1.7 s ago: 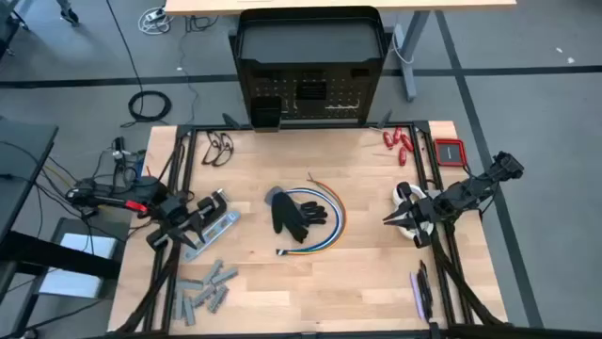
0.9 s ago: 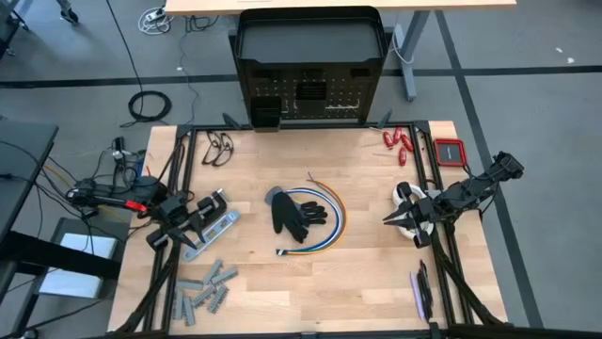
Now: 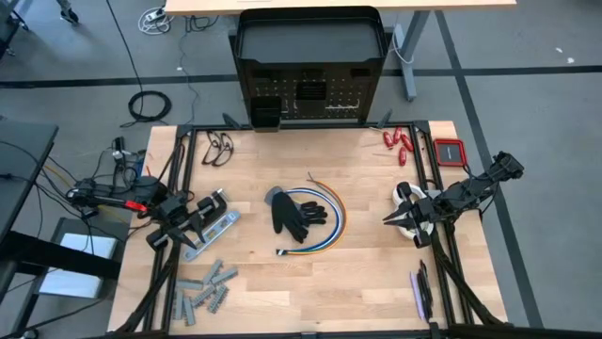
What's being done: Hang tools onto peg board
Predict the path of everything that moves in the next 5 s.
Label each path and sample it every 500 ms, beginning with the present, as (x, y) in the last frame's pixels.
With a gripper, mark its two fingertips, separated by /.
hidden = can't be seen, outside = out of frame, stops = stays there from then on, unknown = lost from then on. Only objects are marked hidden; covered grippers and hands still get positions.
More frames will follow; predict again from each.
robot's left gripper: (204, 244)/(197, 249) (224, 206)/(221, 213) (227, 188)/(225, 194) (233, 181)/(233, 187) (233, 166)/(236, 171) (243, 176)/(245, 181) (254, 191)/(255, 195) (268, 199)/(269, 204) (295, 203)/(296, 209) (296, 197)/(298, 202) (301, 203)/(304, 211)
robot's right gripper: (384, 223)/(383, 220) (384, 223)/(383, 220) (384, 223)/(383, 220) (384, 223)/(383, 220) (384, 223)/(383, 220) (401, 187)/(400, 184) (395, 188)/(394, 185) (362, 210)/(362, 208) (370, 213)/(373, 208) (383, 210)/(391, 205) (390, 202)/(399, 198)

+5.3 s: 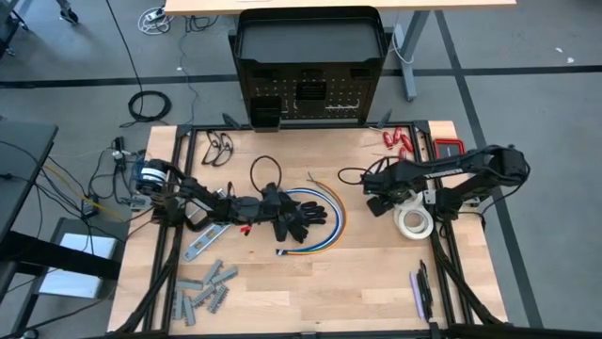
white tape roll: (407, 196) (360, 188) (339, 180) (327, 179) (325, 174) (317, 156) (314, 157) (313, 159) (322, 148) (343, 119) (357, 98)
robot's left gripper: (300, 204)/(303, 212) (302, 191)/(304, 198) (315, 185)/(317, 192) (317, 181)/(320, 186) (316, 177)/(317, 179) (309, 162)/(309, 166) (307, 160)/(306, 165) (307, 164)/(305, 168) (305, 169)/(300, 180) (308, 175)/(310, 187) (309, 185)/(312, 196)
robot's right gripper: (390, 205)/(396, 201) (352, 207)/(353, 202) (333, 194)/(333, 189) (321, 193)/(322, 188) (319, 197)/(321, 188) (335, 197)/(341, 186) (322, 177)/(325, 166) (317, 174)/(319, 165) (323, 170)/(324, 165) (352, 129)/(353, 128) (358, 104)/(358, 103)

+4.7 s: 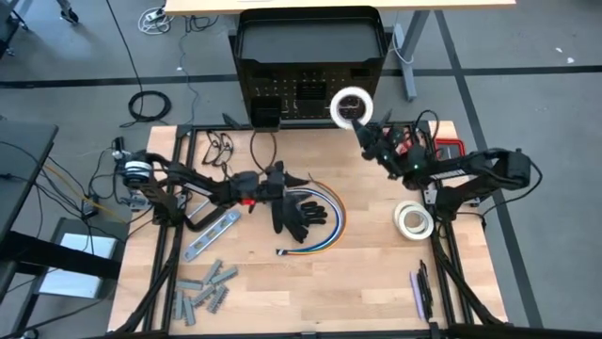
white tape roll: (352, 107) (360, 93) (362, 83) stops
white tape roll: (416, 222) (416, 222) (416, 222) (416, 222) (415, 222) (415, 223) (414, 223) (408, 221) (355, 224) (322, 223) (322, 222)
robot's left gripper: (309, 183)/(312, 195) (309, 184)/(312, 196) (309, 183)/(312, 194) (302, 181)/(304, 194) (296, 186)/(297, 200) (299, 204)/(299, 218) (302, 214)/(303, 227) (301, 210)/(303, 223) (307, 206)/(308, 220) (323, 210)/(318, 227) (321, 218)/(319, 223)
robot's right gripper: (354, 117)/(354, 115) (363, 98)/(363, 98) (365, 95)/(366, 96) (354, 114)/(362, 112) (351, 187)/(358, 179) (389, 233)/(397, 227) (397, 233)/(408, 225) (387, 233)/(390, 230) (331, 249)/(329, 245) (334, 240)/(329, 235) (337, 243)/(331, 238)

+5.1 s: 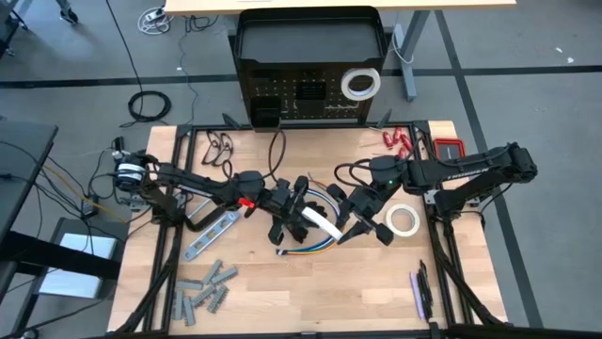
white tape roll: (322, 223) (306, 196) (271, 148) (266, 129) (260, 110) (255, 91) (256, 88) (257, 85) stops
robot's left gripper: (321, 217)/(319, 222) (301, 193)/(299, 198) (270, 153)/(270, 157) (250, 129)/(251, 131) (252, 115)/(252, 118) (253, 102)/(253, 103) (258, 96)/(258, 97) (253, 91)/(255, 92) (253, 93)/(255, 94) (252, 99)/(255, 102) (240, 94)/(245, 98)
robot's right gripper: (336, 242)/(330, 236) (331, 206)/(326, 192) (294, 179)/(297, 167) (274, 160)/(279, 149) (272, 169)/(276, 158) (272, 172)/(276, 162) (273, 173)/(276, 163) (273, 173)/(277, 163) (274, 175)/(278, 164) (282, 169)/(286, 157) (300, 162)/(306, 150)

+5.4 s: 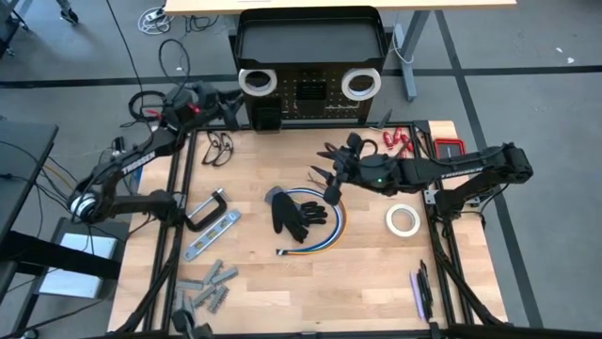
white tape roll: (403, 220) (403, 220) (403, 220) (403, 220) (403, 220) (403, 220) (403, 220) (403, 220) (403, 220) (398, 219) (390, 215)
robot's left gripper: (244, 92)/(249, 98) (256, 124)/(260, 130) (257, 133)/(262, 139) (258, 126)/(263, 132) (251, 126)/(256, 132) (254, 132)/(259, 137) (246, 136)/(251, 142) (264, 166)/(267, 173) (277, 187)/(279, 194) (277, 188)/(279, 196) (282, 183)/(284, 191)
robot's right gripper: (312, 167)/(318, 154) (319, 179)/(324, 168) (322, 183)/(327, 173) (322, 183)/(327, 173) (323, 184)/(328, 174) (323, 184)/(328, 174) (334, 184)/(339, 174) (356, 196)/(361, 187) (387, 224)/(395, 218) (383, 224)/(391, 219) (372, 221)/(373, 220)

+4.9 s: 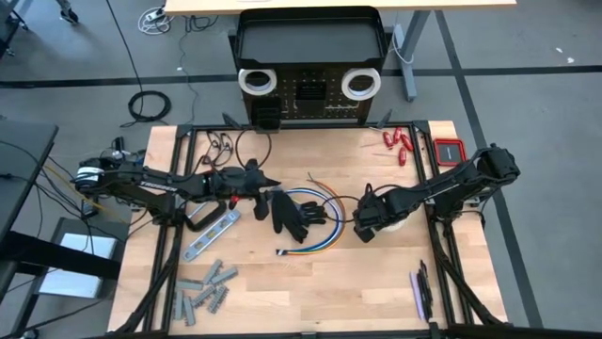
white tape roll: (391, 216) (386, 213) (385, 215) (368, 206) (362, 148) (364, 96) (362, 84) stops
robot's left gripper: (281, 184)/(283, 192) (285, 182)/(287, 189) (286, 185)/(288, 192) (287, 183)/(289, 190) (289, 180)/(291, 188) (289, 181)/(291, 189) (289, 182)/(291, 189) (289, 182)/(291, 189) (288, 182)/(291, 189) (292, 191)/(293, 200) (290, 212)/(290, 225)
robot's right gripper: (373, 222)/(373, 222) (394, 216)/(404, 212) (388, 223)/(401, 221) (376, 202)/(381, 201) (370, 123)/(375, 122) (376, 84)/(381, 83) (375, 80)/(381, 79) (370, 83)/(380, 80) (367, 95)/(384, 87) (353, 157)/(367, 143) (318, 223)/(324, 206)

